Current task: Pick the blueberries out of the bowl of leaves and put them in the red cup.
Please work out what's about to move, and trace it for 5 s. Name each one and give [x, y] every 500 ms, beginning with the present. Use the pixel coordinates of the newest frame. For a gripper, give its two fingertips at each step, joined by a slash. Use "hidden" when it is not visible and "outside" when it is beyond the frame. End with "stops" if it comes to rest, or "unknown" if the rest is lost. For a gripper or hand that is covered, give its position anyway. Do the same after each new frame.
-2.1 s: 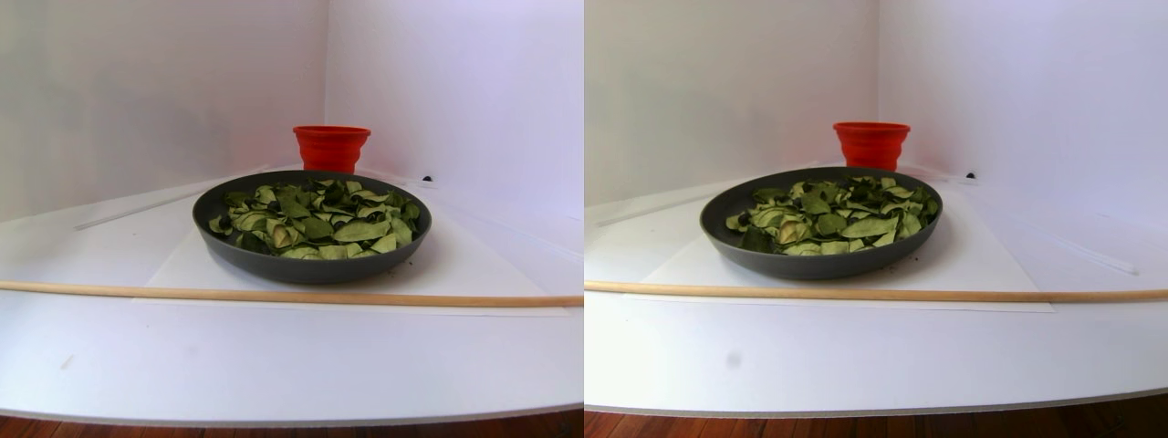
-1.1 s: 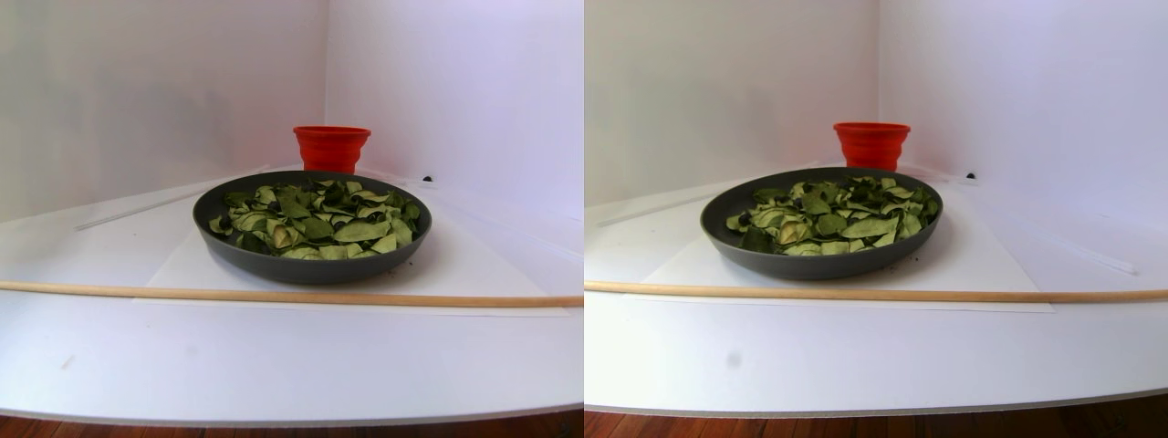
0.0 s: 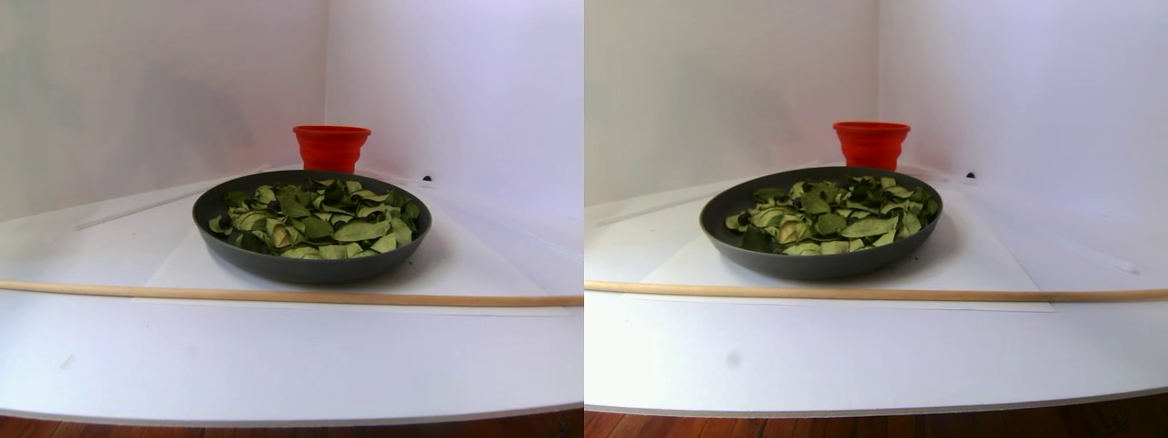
black gripper with pink fingertips: outside outside outside outside [254, 51]/[288, 51] [253, 64]/[287, 64] [251, 86]/[285, 86] [249, 107]/[282, 107] [248, 131]/[279, 131] [248, 148]/[279, 148] [250, 164]/[279, 162]

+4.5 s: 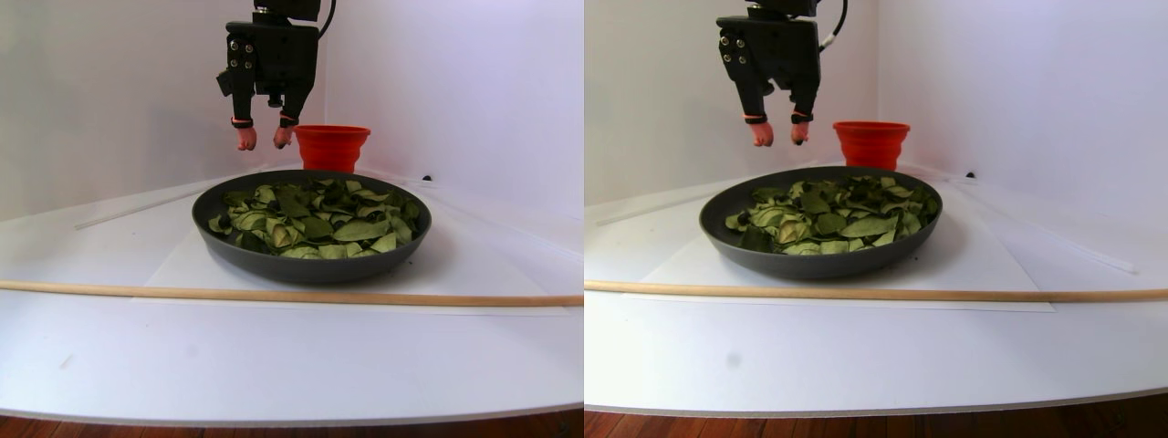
black gripper with pink fingertips: [248, 148]/[279, 148] [250, 164]/[279, 162] [253, 178]/[283, 176] [256, 192]/[287, 190] [256, 197]/[288, 195] [257, 203]/[288, 200] [257, 207]/[288, 203] [258, 208]/[289, 205] [263, 210]/[292, 206] [265, 206]/[290, 204] [265, 197]/[287, 194]

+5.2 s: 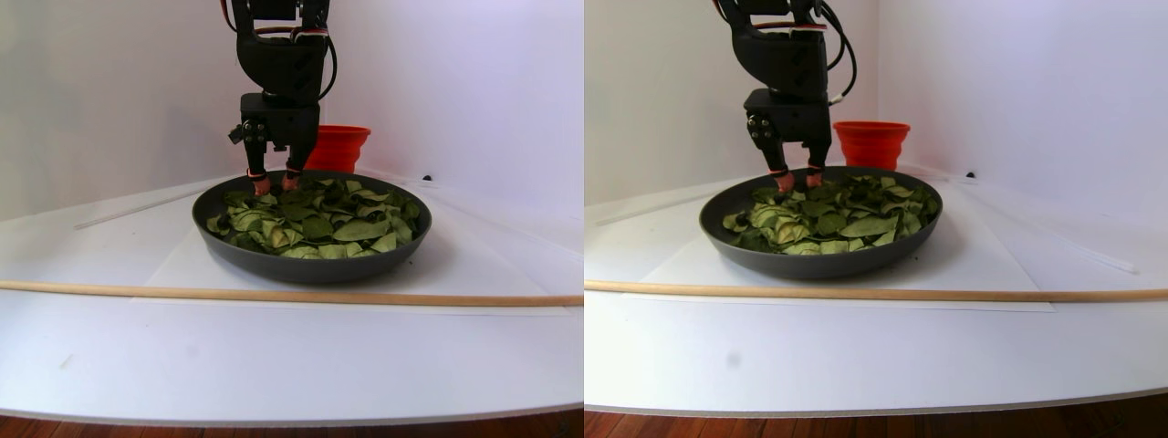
dark blueberry: [276, 190] [280, 167] [294, 142] [309, 126] [323, 111] [330, 102] [330, 109] [336, 115] hidden hidden hidden
black gripper with pink fingertips: [265, 193]/[287, 190] [269, 171]/[291, 167] [283, 146]/[305, 142] [298, 129]/[320, 126] [312, 115]/[334, 111] [319, 106]/[339, 102] [321, 113]/[341, 109] [327, 119]/[345, 115] [324, 122]/[346, 118] stops

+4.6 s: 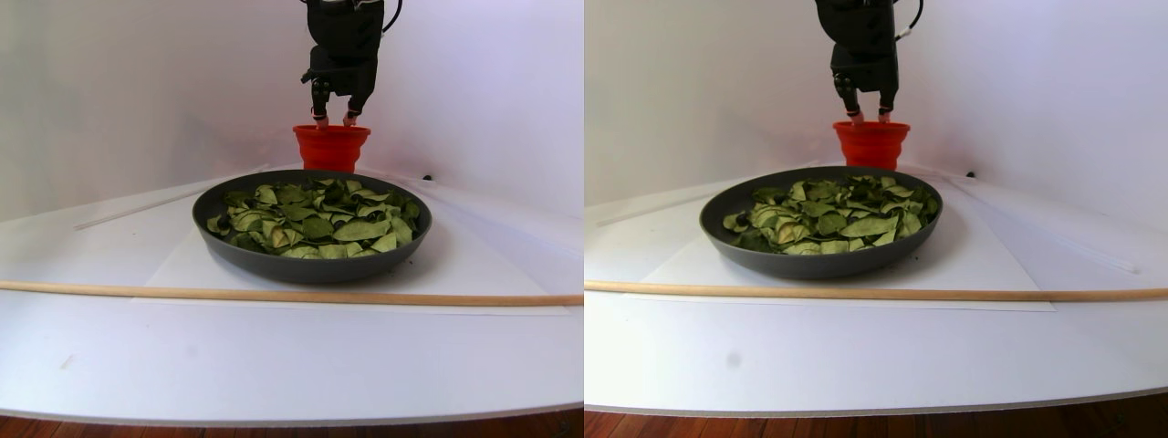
black gripper with pink fingertips: [323, 128]/[349, 124] [318, 124]/[344, 121] [313, 121]/[339, 118] [307, 122]/[335, 119] [299, 141]/[328, 137] [297, 146]/[327, 143] [297, 157]/[326, 154] [296, 174]/[325, 172] [296, 181]/[325, 180] stops

